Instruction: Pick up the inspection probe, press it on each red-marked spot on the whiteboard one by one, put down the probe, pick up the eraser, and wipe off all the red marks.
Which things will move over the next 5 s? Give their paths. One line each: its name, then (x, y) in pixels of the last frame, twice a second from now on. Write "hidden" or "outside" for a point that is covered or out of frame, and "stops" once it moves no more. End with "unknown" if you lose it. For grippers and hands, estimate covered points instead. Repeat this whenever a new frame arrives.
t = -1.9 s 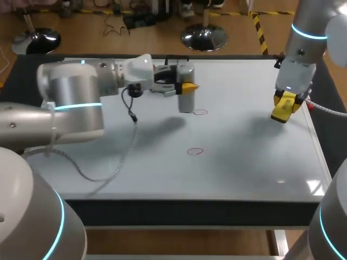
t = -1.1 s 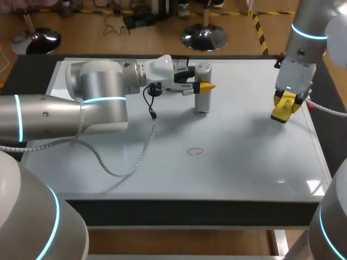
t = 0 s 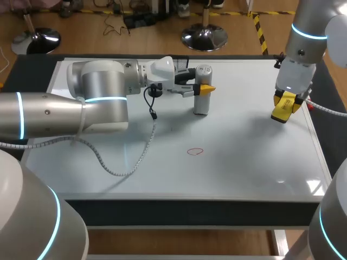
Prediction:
grey inspection probe: (203, 90) (204, 83) (205, 52) (205, 28) (205, 20) (206, 19) (206, 19) (206, 19) (206, 19) hidden hidden
yellow whiteboard eraser: (284, 107) (284, 107) (284, 107) (284, 107) (284, 107) (279, 107) (267, 107) (254, 107) (235, 108) (206, 109) (193, 111)
robot's left gripper: (208, 79) (210, 70) (209, 40) (211, 15) (210, 8) stops
robot's right gripper: (286, 107) (286, 107) (286, 107) (286, 107) (286, 107) (286, 107) (286, 107) (270, 104) (235, 107) (206, 107) (193, 108)

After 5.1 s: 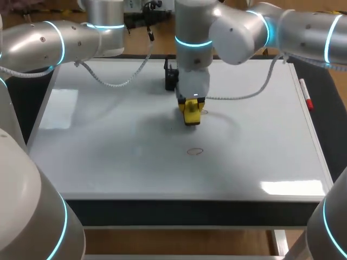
grey inspection probe: hidden hidden hidden hidden (206, 19) (206, 19) (206, 19) (206, 19) (210, 21) (217, 32) (216, 55)
yellow whiteboard eraser: (191, 111) (194, 114) (205, 112) (216, 111) (233, 107) (258, 102) (276, 105) (280, 106) stops
robot's left gripper: (211, 8) (211, 8) (211, 8) (211, 8) (211, 8) (211, 8) (211, 8) (211, 8) (213, 9) (225, 20) (224, 43)
robot's right gripper: (192, 109) (193, 112) (203, 111) (218, 111) (230, 106) (263, 101) (280, 105) stops

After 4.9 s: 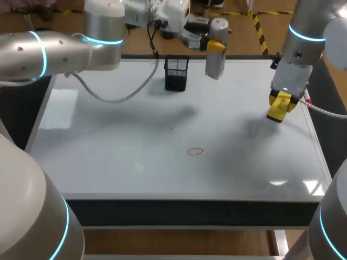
grey inspection probe: (217, 49) (215, 81) (209, 106) (203, 121) (200, 127) (199, 128) (200, 128) (200, 127) (187, 117) (165, 102) (142, 89)
robot's left gripper: (224, 37) (223, 70) (216, 99) (209, 113) (208, 118) (206, 117) (207, 117) (208, 117) (200, 107) (172, 92) (147, 78)

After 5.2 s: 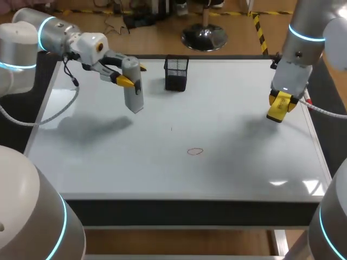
grey inspection probe: (132, 84) (120, 72) (120, 68) stops
yellow whiteboard eraser: (280, 107) (280, 107) (280, 107) (273, 110) (242, 124) (210, 139) (195, 149) (189, 151) (192, 150) (205, 149) (213, 148)
robot's left gripper: (137, 73) (124, 61) (124, 57) stops
robot's right gripper: (282, 106) (282, 106) (282, 106) (281, 106) (247, 119) (211, 136) (191, 149) (185, 150) (190, 149) (206, 148) (214, 146)

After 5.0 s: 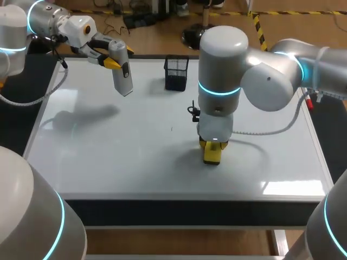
yellow whiteboard eraser: (213, 148) (220, 128) (221, 127) (220, 120) (218, 105) (216, 91) (216, 86) (217, 85) stops
robot's right gripper: (214, 146) (220, 128) (222, 127) (220, 120) (218, 104) (216, 88) (217, 82) (218, 80) (218, 81) (219, 81) (229, 78)

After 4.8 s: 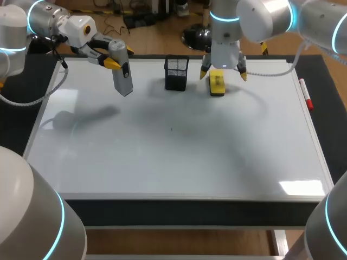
grey inspection probe: (121, 68) (121, 68) (121, 68) (121, 68) (121, 68) (123, 65) (134, 50) (151, 31) (167, 26) (175, 29) (175, 33)
robot's left gripper: (124, 57) (124, 57) (124, 57) (124, 57) (124, 57) (124, 57) (139, 37) (156, 16) (176, 12) (181, 17) (181, 22)
robot's right gripper: (224, 79) (236, 73) (249, 64) (260, 59) (265, 57) stops

